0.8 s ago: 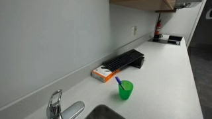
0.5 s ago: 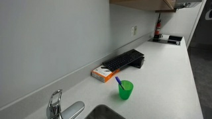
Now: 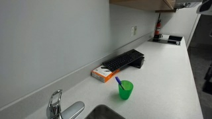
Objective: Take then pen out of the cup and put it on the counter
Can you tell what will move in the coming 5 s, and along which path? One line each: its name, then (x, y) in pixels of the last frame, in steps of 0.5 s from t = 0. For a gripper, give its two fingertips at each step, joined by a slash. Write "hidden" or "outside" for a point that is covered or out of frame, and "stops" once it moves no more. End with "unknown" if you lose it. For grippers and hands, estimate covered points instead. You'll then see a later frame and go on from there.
gripper: outside (151, 72)/(137, 75) (142, 70)/(126, 72) (135, 75)/(119, 78) (131, 77)/(116, 81) (131, 76)/(118, 81) (129, 75)/(117, 82) (129, 76)/(118, 83) (125, 75)/(115, 83) (120, 78)/(113, 84) (116, 80)/(114, 82)

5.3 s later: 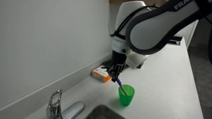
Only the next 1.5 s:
pen with blue cap: (122, 88) (121, 79) (132, 68) (139, 84)
gripper: (115, 80)/(114, 81) (113, 70)/(112, 71) (127, 58)/(125, 59) (133, 76)/(131, 77)

